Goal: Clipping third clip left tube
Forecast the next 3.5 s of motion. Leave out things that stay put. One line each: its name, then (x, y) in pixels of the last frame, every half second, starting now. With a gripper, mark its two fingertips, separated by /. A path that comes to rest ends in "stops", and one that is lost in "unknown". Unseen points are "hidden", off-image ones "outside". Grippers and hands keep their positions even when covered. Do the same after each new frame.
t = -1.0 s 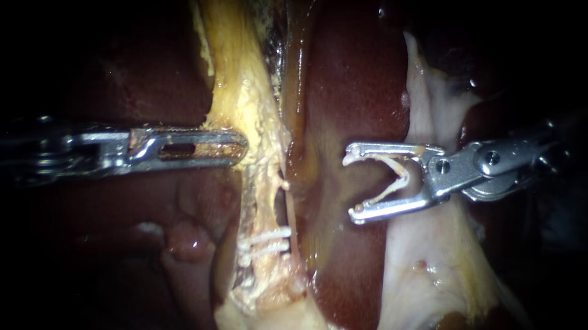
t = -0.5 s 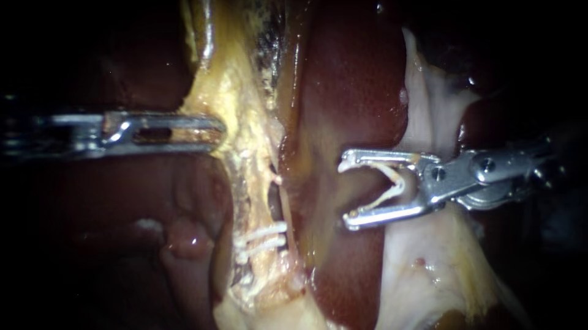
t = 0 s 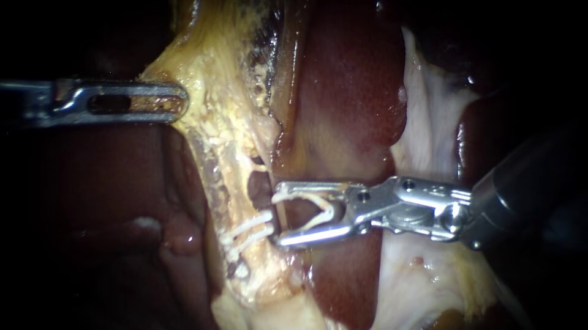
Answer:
white surgical clip: (308, 212) (279, 203) (271, 201) (261, 202) (236, 216) (226, 211) (221, 200) (218, 188)
right gripper: (277, 188)/(277, 242) (252, 184)/(251, 233) (248, 183)/(241, 229) (241, 185)/(233, 229) (206, 209)/(210, 246) (190, 207)/(198, 238) (185, 197)/(190, 220) (182, 186)/(184, 200)

